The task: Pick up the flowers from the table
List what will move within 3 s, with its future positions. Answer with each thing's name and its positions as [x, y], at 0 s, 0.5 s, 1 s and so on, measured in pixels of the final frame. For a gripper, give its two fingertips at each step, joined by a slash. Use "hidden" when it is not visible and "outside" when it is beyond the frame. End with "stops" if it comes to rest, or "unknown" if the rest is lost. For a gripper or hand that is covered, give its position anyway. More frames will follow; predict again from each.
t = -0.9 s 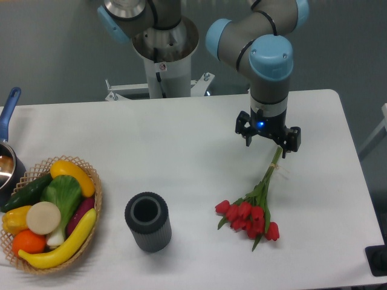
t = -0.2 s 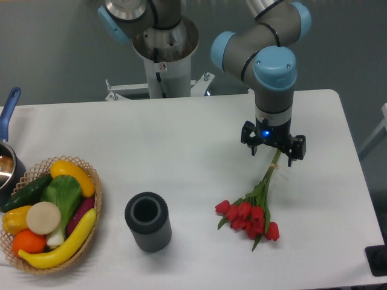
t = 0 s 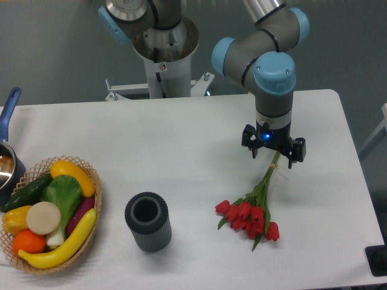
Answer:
bunch of red tulips: [253, 207] [253, 207] [253, 207] [253, 207] [259, 206] [266, 200] [266, 190]
gripper: [289, 165]/[256, 156] [283, 174]/[254, 162] [283, 183]/[256, 171] [270, 182]/[263, 179] [267, 179]/[267, 179] [276, 172]/[276, 172] [278, 160]/[278, 160]

